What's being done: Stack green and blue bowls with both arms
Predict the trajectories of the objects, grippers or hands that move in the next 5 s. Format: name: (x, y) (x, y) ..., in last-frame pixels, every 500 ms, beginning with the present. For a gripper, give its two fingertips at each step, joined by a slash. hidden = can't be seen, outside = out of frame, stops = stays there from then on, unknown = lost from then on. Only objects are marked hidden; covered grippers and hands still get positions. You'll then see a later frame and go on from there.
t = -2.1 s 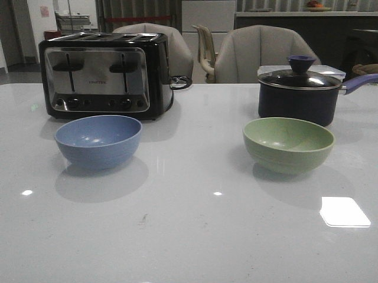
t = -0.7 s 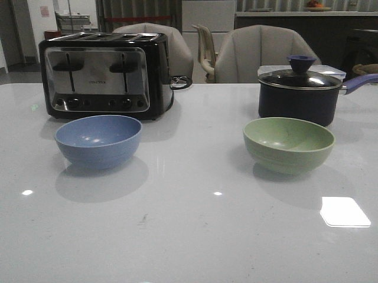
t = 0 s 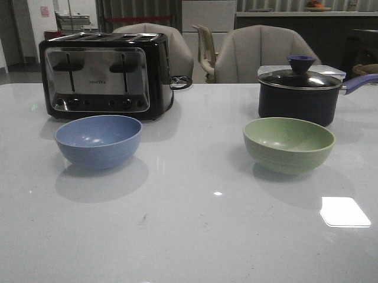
green bowl: (289, 145) (289, 145) (289, 145) (289, 145) (289, 145) (281, 141) (246, 125) (216, 129) (195, 159) (174, 187) (174, 187)
robot's right gripper: outside outside outside (369, 104)/outside (312, 135)/(348, 145) (309, 149)/(325, 154) (310, 119)/(322, 122) (215, 149)/(226, 148) (199, 180)/(222, 176) (226, 100)/(256, 94) (363, 112)/outside

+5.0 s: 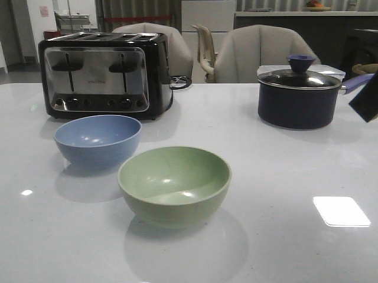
blue bowl: (98, 141) (98, 141) (98, 141) (98, 141) (97, 142) (108, 134) (139, 114) (168, 140) (168, 159) stops
robot's left gripper: outside outside (2, 100)/(38, 102) (52, 136)/(81, 136) (65, 142)/(77, 142) (58, 122)/(66, 122) (83, 83)/(91, 83) (138, 128)/(145, 129) (135, 132)/(164, 133) outside outside
robot's right gripper: (361, 113)/outside (367, 99)/outside stops

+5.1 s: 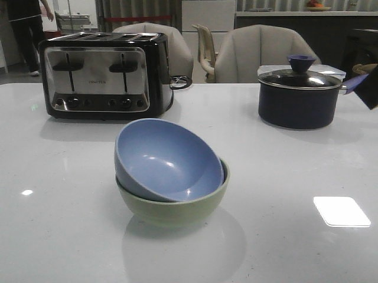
robot's right gripper: (367, 99)/outside (372, 97)/outside outside outside outside outside outside outside outside outside outside

